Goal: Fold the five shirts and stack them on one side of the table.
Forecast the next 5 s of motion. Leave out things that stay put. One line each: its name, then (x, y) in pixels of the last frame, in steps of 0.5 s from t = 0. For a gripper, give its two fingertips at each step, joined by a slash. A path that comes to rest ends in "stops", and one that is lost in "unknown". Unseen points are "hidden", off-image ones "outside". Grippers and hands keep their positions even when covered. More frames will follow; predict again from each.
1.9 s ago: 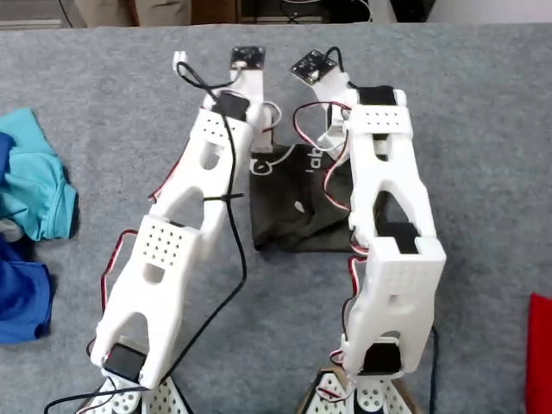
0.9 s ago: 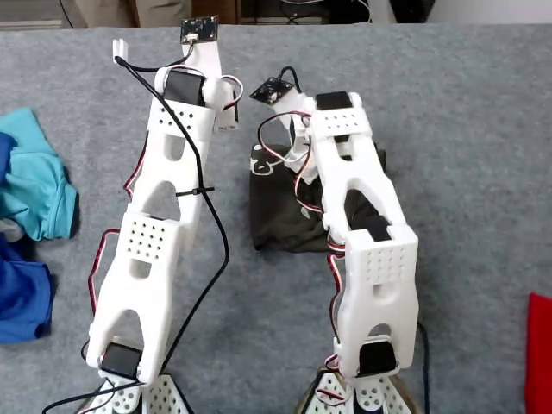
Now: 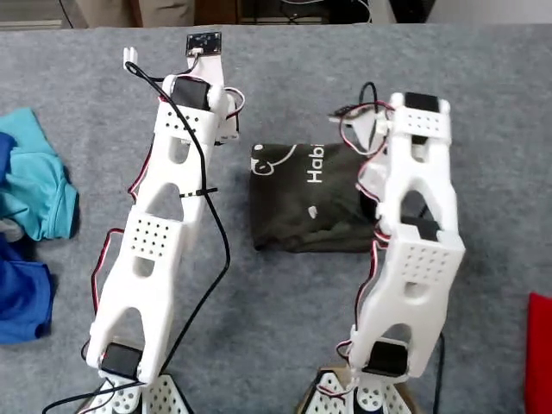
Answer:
left gripper: (209, 147)/(216, 148) (204, 145)/(211, 147) (203, 145)/(210, 147) (203, 145)/(210, 147) (206, 146)/(212, 148) (210, 148)/(217, 150) (236, 157)/(243, 159) (252, 168)/(259, 170) stops
right gripper: (369, 219)/(391, 210) (347, 199)/(365, 190) (335, 196)/(354, 189) (342, 213)/(363, 206) (362, 224)/(383, 217) (385, 225)/(405, 221) (385, 212)/(407, 208) (374, 201)/(396, 198) (369, 203)/(390, 201) (367, 208)/(386, 206) (364, 214)/(381, 211)

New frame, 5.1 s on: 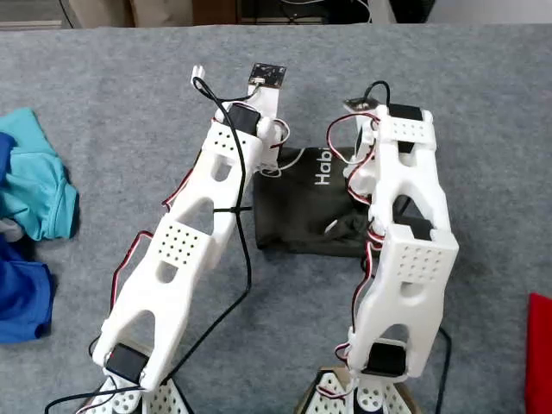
dark olive printed shirt: (321, 202) (322, 194) (322, 186) (322, 178) (322, 173) (323, 173) (323, 173) (323, 173) (322, 173) (319, 172) (341, 168)
left gripper: (251, 172)/(258, 173) (245, 171)/(252, 173) (238, 170)/(245, 172) (234, 170)/(240, 171) (227, 167)/(234, 169) (220, 165)/(227, 166) (220, 165)/(227, 166) (219, 165)/(226, 166) (219, 165)/(226, 166) (219, 165)/(226, 166) (206, 162)/(213, 164)
right gripper: (364, 215)/(380, 212) (363, 203)/(380, 200) (363, 190)/(380, 188) (361, 177)/(378, 174) (359, 164)/(376, 160) (364, 154)/(381, 151) (368, 159)/(385, 159) (359, 180)/(375, 185) (351, 195)/(367, 202) (350, 189)/(359, 194) (377, 188)/(383, 191)

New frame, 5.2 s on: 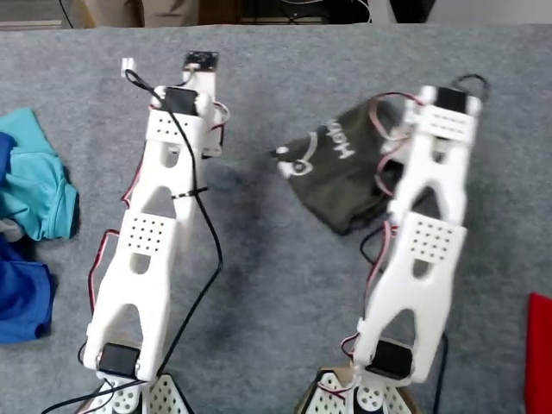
dark olive printed shirt: (355, 166) (457, 223) (531, 290) (545, 326) (550, 352) (550, 352) (550, 352) (550, 352) (550, 362) stops
left gripper: (197, 160)/(204, 162) (174, 147)/(181, 148) (172, 141)/(179, 142) (172, 140)/(179, 141) (172, 140)/(179, 141) (172, 140)/(179, 141) (158, 139)/(165, 140) (92, 114)/(99, 112) outside outside outside
right gripper: (394, 188)/(400, 191) (477, 235)/(482, 240) outside outside outside outside outside outside (373, 183)/(380, 180) (338, 185)/(345, 182) (338, 185)/(345, 182)

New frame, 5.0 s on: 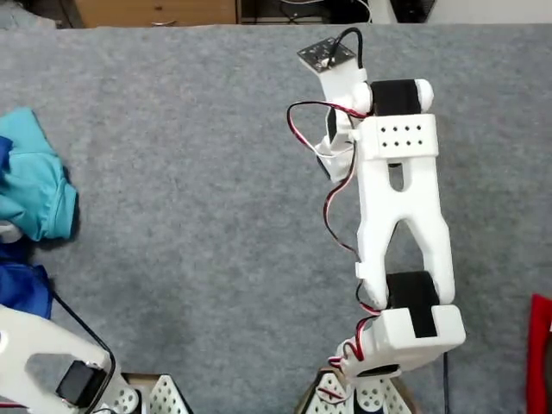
royal blue shirt: (14, 274) (16, 255) (164, 197) (238, 224) (226, 232) stops
left gripper: outside outside (162, 159)/(181, 156) (254, 213)/(274, 216) (116, 200)/(161, 193) (2, 278)/(34, 254) outside outside outside outside outside
right gripper: (338, 185)/(345, 182) (339, 185)/(346, 182) (424, 191)/(431, 190) (451, 200)/(458, 200) (376, 195)/(383, 193) (234, 220)/(239, 213) (165, 228)/(169, 216) (174, 207)/(179, 198) (183, 199)/(188, 190) (183, 263)/(187, 247) (199, 256)/(202, 248)

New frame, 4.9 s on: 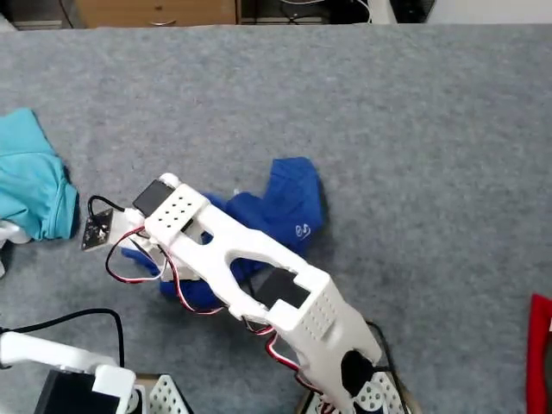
royal blue shirt: (230, 235) (228, 220) (264, 219) (292, 225) (328, 239) (333, 242) stops
right gripper: (189, 267)/(191, 259) (241, 209)/(246, 203) (344, 222)/(350, 217) (405, 247)/(411, 244) (452, 255)/(459, 254) (442, 258)/(464, 259) (271, 274)/(284, 256) (189, 279)/(197, 257) (191, 257)/(201, 238) (198, 257)/(209, 236) (204, 254)/(208, 246)

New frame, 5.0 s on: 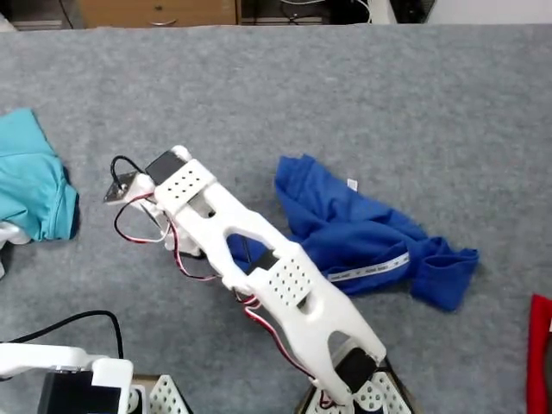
royal blue shirt: (335, 244) (352, 240) (369, 235) (387, 238) (391, 243) (392, 244) (392, 244) (391, 245) (387, 244) (376, 236) (361, 223)
left gripper: outside outside outside (188, 186)/(241, 178) (274, 160)/(310, 155) (288, 157)/(312, 152) (289, 153)/(307, 149) (285, 163)/(307, 160) (285, 163)/(292, 164) (264, 145)/(272, 146) (238, 120)/(246, 121)
right gripper: (204, 254)/(208, 246) (287, 240)/(292, 233) (370, 226)/(376, 219) (455, 233)/(460, 226) (471, 250)/(475, 243) (469, 253)/(474, 246) stops

